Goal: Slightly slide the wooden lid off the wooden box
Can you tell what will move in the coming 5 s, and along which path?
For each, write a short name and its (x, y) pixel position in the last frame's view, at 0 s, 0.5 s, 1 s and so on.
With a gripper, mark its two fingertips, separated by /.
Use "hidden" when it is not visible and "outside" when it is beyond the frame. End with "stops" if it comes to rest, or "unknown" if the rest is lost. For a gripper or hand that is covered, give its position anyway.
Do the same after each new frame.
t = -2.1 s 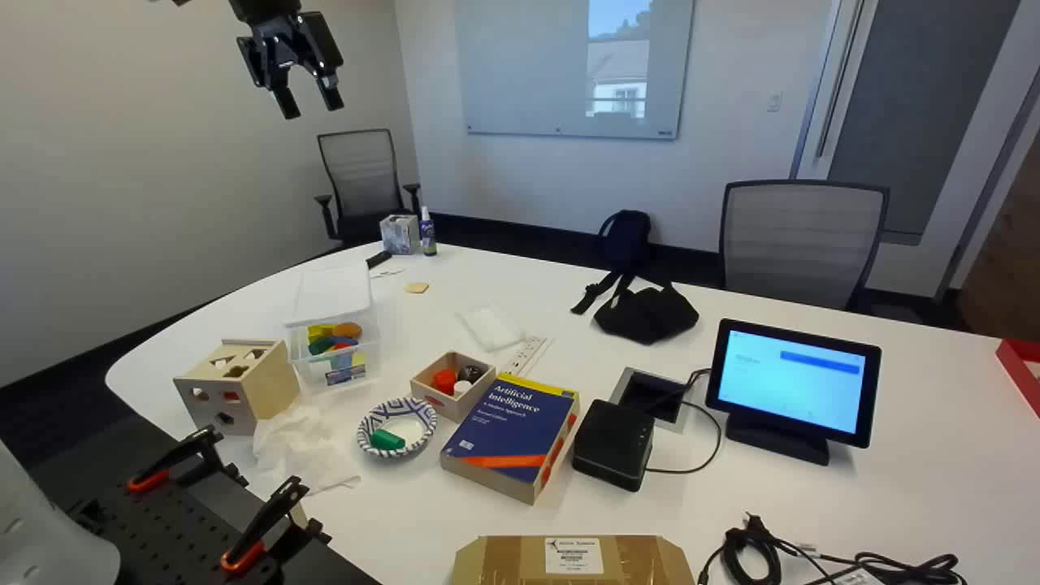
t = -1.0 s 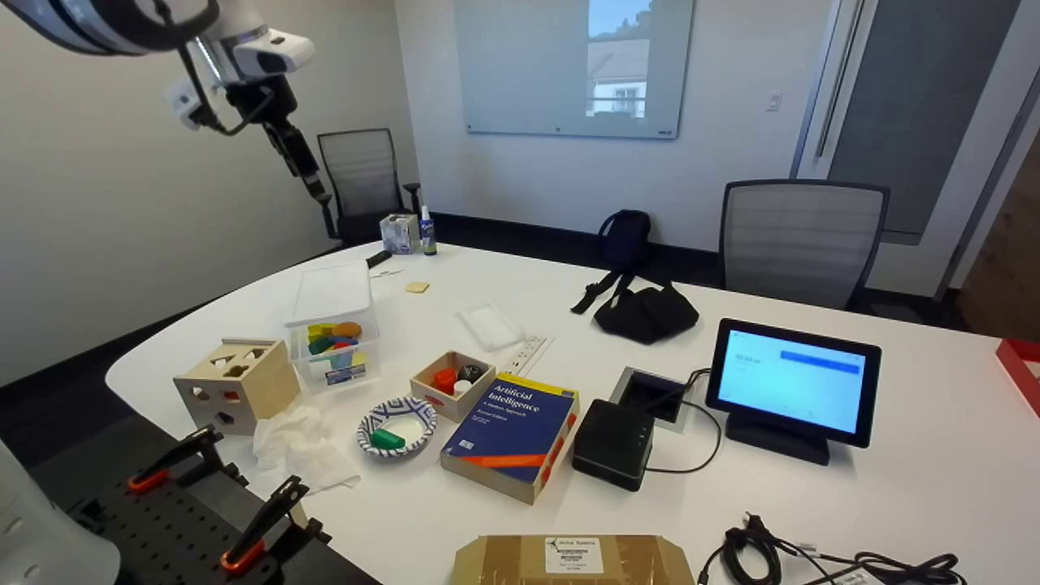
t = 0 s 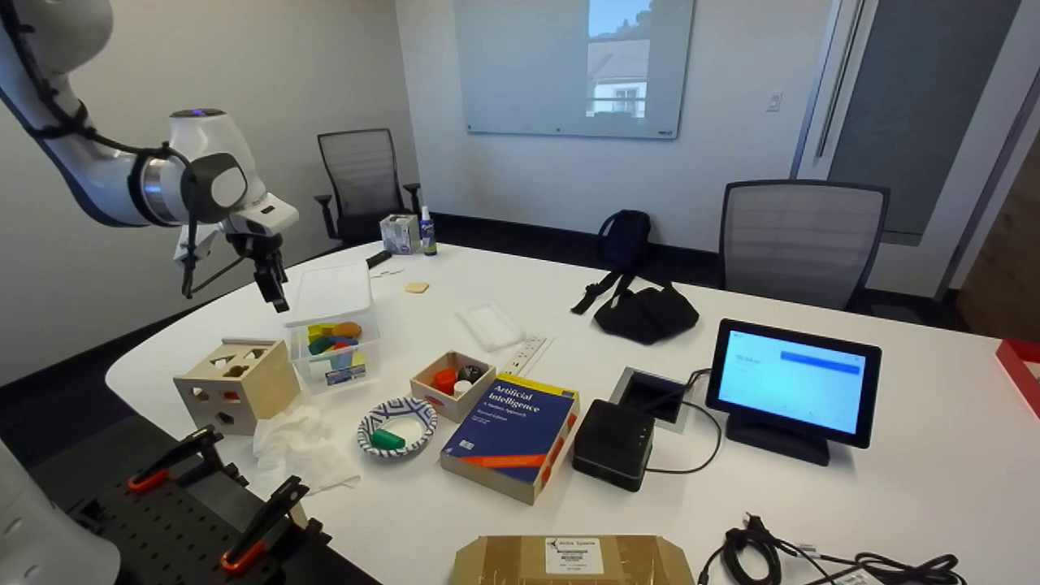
gripper: (285, 309)/(283, 283) (268, 334)/(269, 307) (270, 332)/(271, 305) (254, 344)/(259, 317) (231, 365)/(247, 334) (231, 366)/(249, 334) (240, 366)/(259, 336) (246, 370)/(264, 340) (245, 370)/(263, 340) (234, 371)/(255, 341) (227, 371)/(248, 341)

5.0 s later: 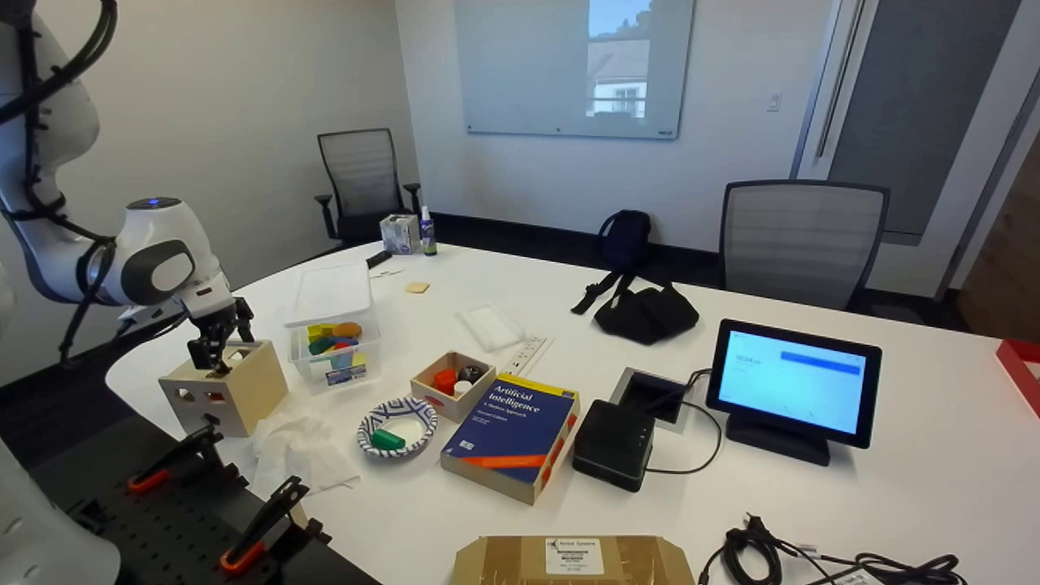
wooden lid with shape cutouts: (214, 362) (211, 361) (211, 359) (211, 357) (205, 357) (202, 357) (199, 357) (194, 357) (190, 357) stops
gripper: (227, 371)/(248, 341) (225, 371)/(244, 340) (228, 373)/(245, 339) (221, 366)/(237, 332) (212, 363)/(227, 330) (209, 365)/(225, 332) (210, 368)/(225, 335) (208, 367)/(221, 335) (202, 368)/(213, 335) (193, 366)/(201, 333) (193, 363)/(199, 330)

